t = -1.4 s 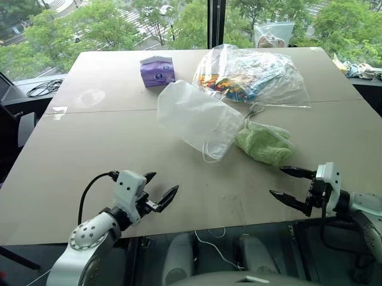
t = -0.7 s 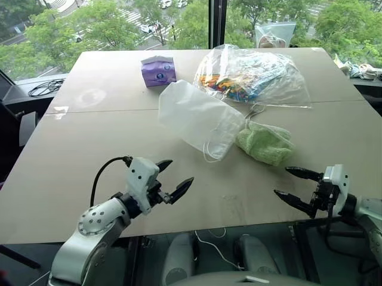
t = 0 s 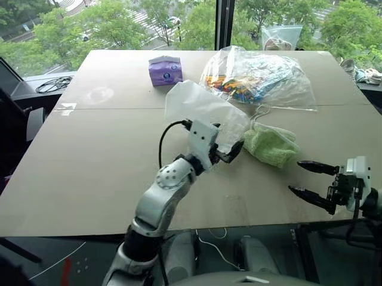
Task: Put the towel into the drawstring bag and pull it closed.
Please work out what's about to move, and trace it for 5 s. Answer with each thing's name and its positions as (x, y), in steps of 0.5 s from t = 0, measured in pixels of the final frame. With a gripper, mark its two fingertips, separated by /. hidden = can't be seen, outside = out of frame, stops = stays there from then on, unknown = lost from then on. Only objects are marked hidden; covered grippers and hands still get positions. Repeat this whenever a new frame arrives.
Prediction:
white drawstring bag: (207, 117) (207, 117) (207, 117) (205, 115) (200, 110) (193, 105) (190, 103) (186, 103) (186, 102) (187, 100) (185, 91)
green towel: (270, 144) (270, 144) (270, 144) (270, 144) (270, 144) (271, 143) (272, 140) (273, 138) (256, 131) (238, 123) (228, 118)
left gripper: (220, 124)/(244, 140) (219, 126)/(238, 144) (218, 128)/(232, 148) (219, 128)/(226, 145) (211, 128)/(215, 136) (199, 123)/(202, 125) (193, 118)/(196, 119) (188, 110)/(190, 111) (194, 111)/(196, 112) (200, 111)/(202, 112) (205, 112)/(208, 113)
right gripper: (297, 163)/(288, 187) (305, 158)/(295, 182) (313, 154)/(301, 177) (316, 151)/(303, 174) (316, 149)/(303, 171) (304, 144)/(291, 162) (286, 139)/(280, 152) (272, 139)/(270, 144) (256, 133)/(254, 137) (239, 126)/(238, 130) (230, 121)/(228, 125)

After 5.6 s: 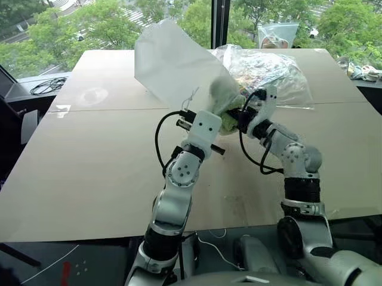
white drawstring bag: (183, 70) (216, 63) (205, 58) (177, 97) (180, 113) (183, 120) (178, 127) (181, 132) (180, 114) (201, 119) (197, 113)
green towel: (227, 105) (246, 101) (239, 106) (223, 104) (229, 131) (233, 136) (230, 134) (224, 151) (209, 122) (222, 131) (209, 124)
left gripper: (215, 114)/(217, 116) (247, 120)/(248, 122) (229, 111)/(231, 113) (230, 126)/(232, 128) (219, 125)/(220, 128) (214, 131)/(215, 133) (216, 138)/(217, 140) (228, 156)/(228, 159) (235, 160)/(236, 163) (213, 123)/(214, 125) (195, 109)/(196, 111)
right gripper: (228, 110)/(226, 113) (241, 112)/(239, 115) (236, 102)/(234, 105) (229, 89)/(226, 99) (231, 115)/(234, 130) (241, 135)/(233, 151) (234, 141)/(230, 146) (226, 156)/(226, 159) (217, 115)/(215, 119) (227, 132)/(224, 136) (249, 135)/(238, 147)

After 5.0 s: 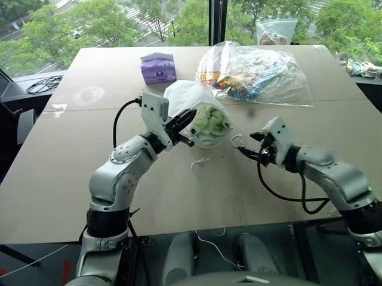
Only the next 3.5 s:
white drawstring bag: (197, 113) (197, 113) (196, 113) (196, 113) (196, 113) (195, 113) (200, 97) (197, 92)
green towel: (209, 124) (209, 124) (210, 126) (209, 126) (209, 126) (208, 127) (204, 95) (196, 95)
left gripper: (195, 109)/(196, 111) (195, 110)/(196, 112) (191, 117)/(200, 123) (183, 159)/(190, 166) (177, 148)/(199, 158) (189, 148)/(192, 150) (115, 105)/(119, 106) (69, 71)/(73, 72)
right gripper: (249, 135)/(238, 147) (244, 127)/(242, 130) (242, 124)/(241, 127) (241, 125)/(239, 128) (239, 130)/(237, 132) (239, 129)/(237, 132) (279, 70)/(276, 71) (303, 51)/(299, 53)

